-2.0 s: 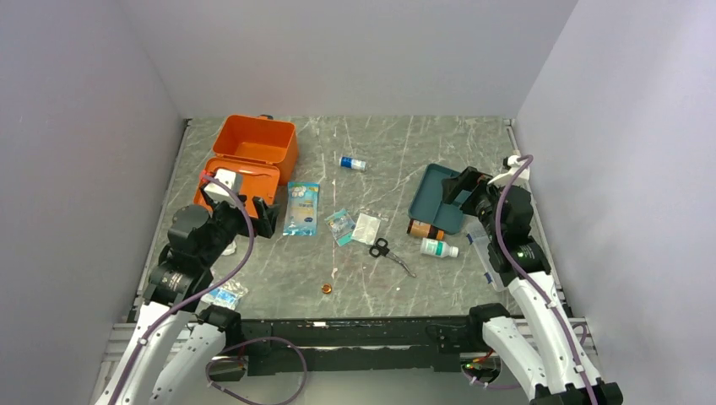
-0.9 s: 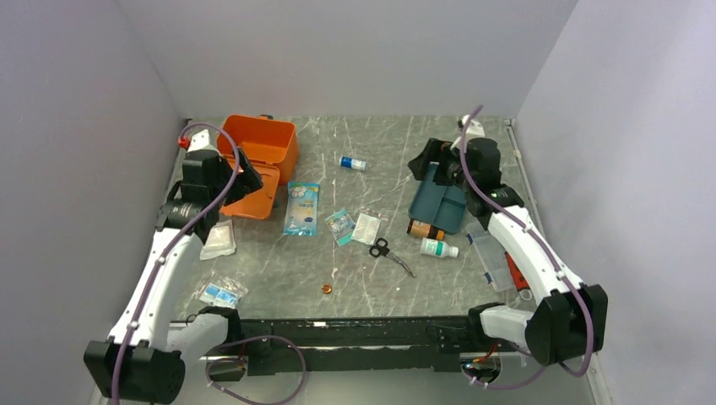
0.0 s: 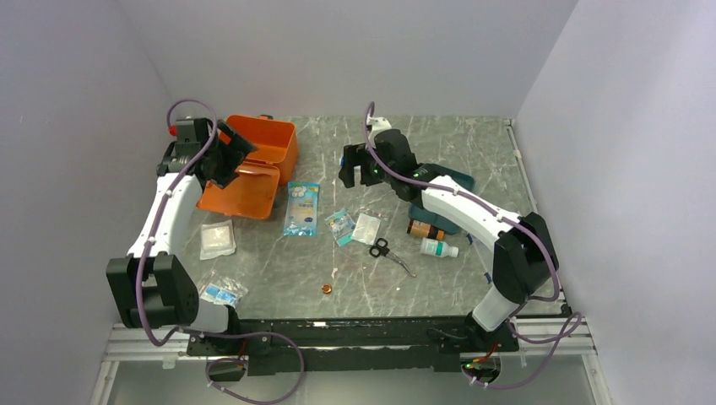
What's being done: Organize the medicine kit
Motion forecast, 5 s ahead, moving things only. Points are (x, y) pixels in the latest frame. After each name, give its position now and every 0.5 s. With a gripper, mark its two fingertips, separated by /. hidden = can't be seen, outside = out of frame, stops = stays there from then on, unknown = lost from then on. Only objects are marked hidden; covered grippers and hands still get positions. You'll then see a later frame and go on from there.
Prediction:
orange medicine box: (248, 166) (248, 166) (248, 166) (248, 166) (248, 166) (247, 166) (253, 173) (262, 179) (272, 184) (281, 189) (284, 190)
long blue packet: (301, 209) (301, 209) (301, 209) (301, 209) (301, 209) (301, 209) (304, 211) (310, 217) (315, 227) (320, 237) (321, 239)
small clear and teal packet: (341, 226) (341, 226) (341, 226) (341, 226) (341, 226) (341, 226) (341, 226) (342, 229) (346, 245) (350, 261) (351, 265)
robot's left gripper: (238, 174)/(256, 148) (256, 138)/(274, 116) (275, 138)/(296, 130) (282, 147)/(301, 146) (288, 152)/(293, 153) (289, 153)/(289, 153) (295, 169)/(295, 169) (308, 187)/(308, 187) (315, 208)/(315, 208) (311, 196)/(321, 220) (301, 170)/(320, 196)
robot's right gripper: (340, 175)/(367, 169) (357, 190)/(383, 185) (362, 206)/(387, 201) (360, 214)/(384, 208) (362, 217)/(386, 211) (363, 219)/(387, 212) (364, 222)/(389, 215) (374, 221)/(399, 214) (386, 224)/(413, 217) (389, 226)/(417, 219) (383, 210)/(413, 201)

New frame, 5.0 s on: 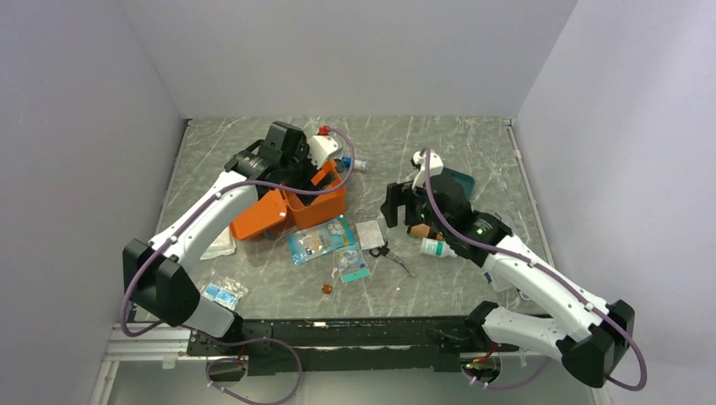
robot's left gripper: (298, 168)/(319, 193) (274, 186)/(305, 191) (289, 226)/(315, 223) (298, 228)/(322, 222) (300, 223)/(323, 216) (293, 215)/(316, 207) (286, 211)/(310, 202) (273, 202)/(298, 192) (257, 199)/(282, 188) (250, 201)/(276, 191) (247, 194)/(273, 185)
robot's right gripper: (382, 207)/(412, 199) (357, 182)/(387, 172) (340, 157)/(366, 149) (320, 144)/(340, 138) (315, 144)/(332, 138) (317, 150)/(326, 147) (325, 158)/(329, 157) (333, 164)/(337, 165) (328, 170)/(331, 172) (323, 178)/(326, 180) (316, 177)/(324, 183)

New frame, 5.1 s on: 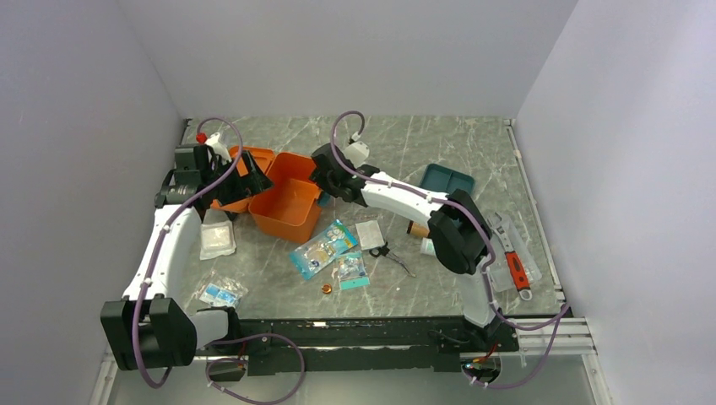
orange medicine box: (272, 191) (272, 191) (272, 191) (272, 191) (272, 191) (270, 187) (268, 184) (276, 179) (291, 173) stops
robot's left gripper: (246, 193)/(272, 184) (241, 191)/(268, 184) (228, 197)/(258, 190) (226, 215)/(257, 207) (225, 215)/(256, 207) (225, 215)/(255, 207) (224, 215)/(255, 207) (221, 216)/(252, 206) (215, 220)/(245, 207) stops
robot's right gripper: (314, 175)/(325, 183) (315, 154)/(338, 157) (303, 164)/(321, 145) (293, 165)/(304, 143) (302, 164)/(312, 148) (299, 171)/(304, 163) (304, 164)/(304, 164) (315, 160)/(315, 160) (328, 169)/(328, 169) (320, 175)/(331, 172) (321, 153)/(343, 148)

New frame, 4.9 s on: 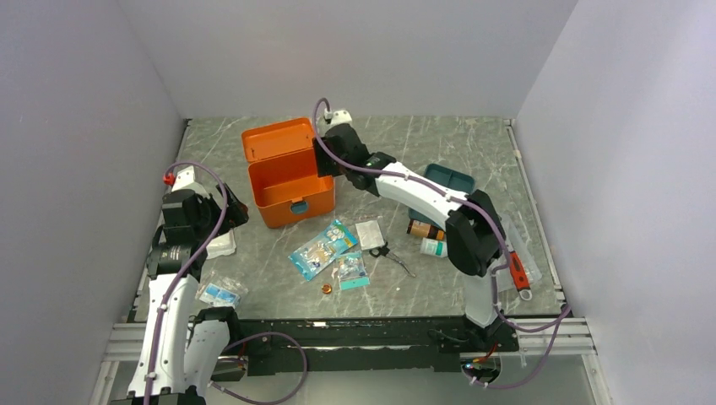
small blue and white bottle: hidden (354, 163) (354, 163) (354, 163) (354, 163) (352, 163) (356, 169) (356, 142) (312, 163) (294, 175) (289, 186)
robot's right gripper: (319, 164)/(339, 159) (354, 134)/(380, 129) (350, 163)/(371, 145) (345, 166)/(362, 149) (344, 172)/(360, 157) (345, 174)/(357, 164) (353, 175)/(357, 172) (355, 150)/(360, 146) (316, 167)/(319, 161) (298, 181)/(300, 175) (291, 192)/(290, 184)

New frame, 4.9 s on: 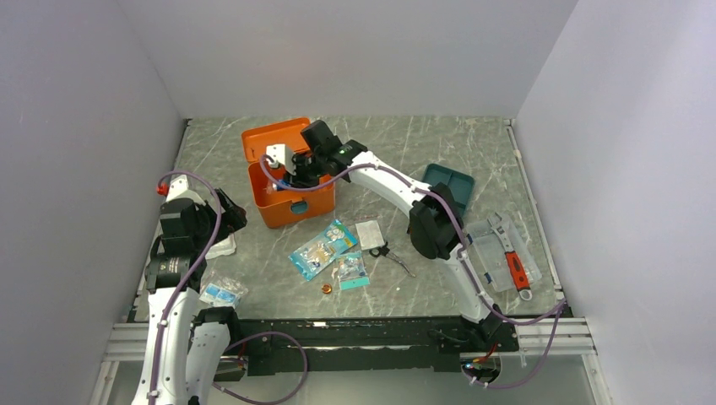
robot's left gripper: (213, 226)/(242, 210) (212, 226)/(241, 210) (214, 226)/(243, 211) (213, 223)/(243, 209) (220, 223)/(249, 209) (225, 222)/(253, 210) (228, 221)/(256, 209) (232, 220)/(260, 210) stops
robot's right gripper: (291, 191)/(291, 183) (288, 198)/(287, 183) (285, 169)/(291, 142) (317, 164)/(343, 144) (353, 199)/(378, 193) (368, 212)/(393, 205) (399, 225)/(428, 214) (405, 235)/(428, 216) (408, 238)/(425, 214) (410, 238)/(422, 218) (415, 235)/(421, 224)

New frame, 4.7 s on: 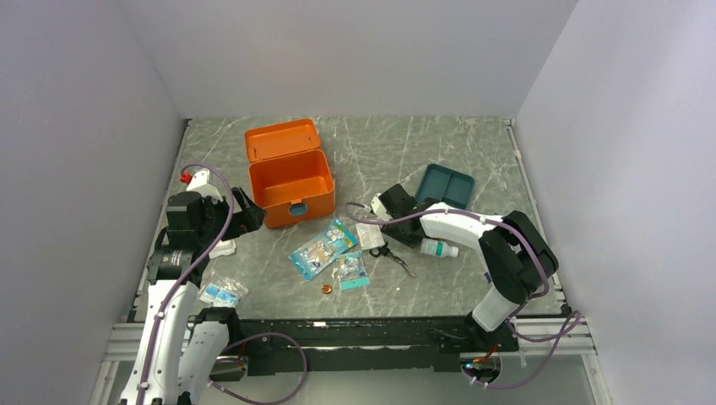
brown medicine bottle: hidden hidden hidden (341, 175) (322, 171) (308, 173) (308, 181) (312, 185) (316, 183) stops
robot's right gripper: (413, 238)/(421, 222) (413, 235)/(420, 224) (401, 211)/(409, 201) (354, 175)/(365, 166) (306, 164)/(319, 157) (295, 161)/(308, 159) (302, 179)/(315, 177) (309, 184)/(321, 182) (305, 183)/(322, 180) (297, 160)/(317, 157) (310, 160)/(335, 153)

